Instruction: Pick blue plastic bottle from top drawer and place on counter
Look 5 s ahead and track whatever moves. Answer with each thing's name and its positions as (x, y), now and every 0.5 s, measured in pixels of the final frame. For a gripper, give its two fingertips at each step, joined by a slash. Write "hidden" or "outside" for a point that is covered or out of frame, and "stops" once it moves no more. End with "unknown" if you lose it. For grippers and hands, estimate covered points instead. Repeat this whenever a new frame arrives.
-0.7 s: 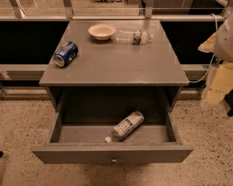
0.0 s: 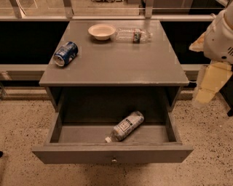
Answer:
plastic bottle with blue and white label: (126, 126) (126, 126) (126, 126) (126, 126) (126, 126) (126, 126) (126, 126) (126, 127) (126, 127) (126, 127) (133, 116)
robot gripper with yellow fingers: (190, 48)/(197, 106) (175, 55)/(187, 113) (160, 63)/(176, 119) (146, 76)/(169, 128) (141, 84)/(170, 132) (129, 90)/(161, 132) (119, 99)/(153, 133) (114, 107)/(145, 134) (118, 114)/(138, 135) (121, 118)/(133, 134) (127, 107)/(138, 124)

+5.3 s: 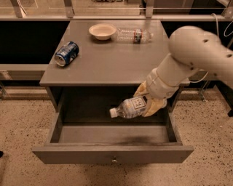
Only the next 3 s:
plastic bottle with blue and white label: (139, 106) (149, 83) (142, 65) (122, 57) (112, 61) (112, 61) (113, 63)
robot gripper with yellow fingers: (134, 96)/(144, 116) (146, 73)/(151, 94) (141, 55)/(143, 75) (123, 48)/(125, 66) (113, 53)/(115, 70) (112, 52)/(115, 71) (110, 49)/(116, 74)

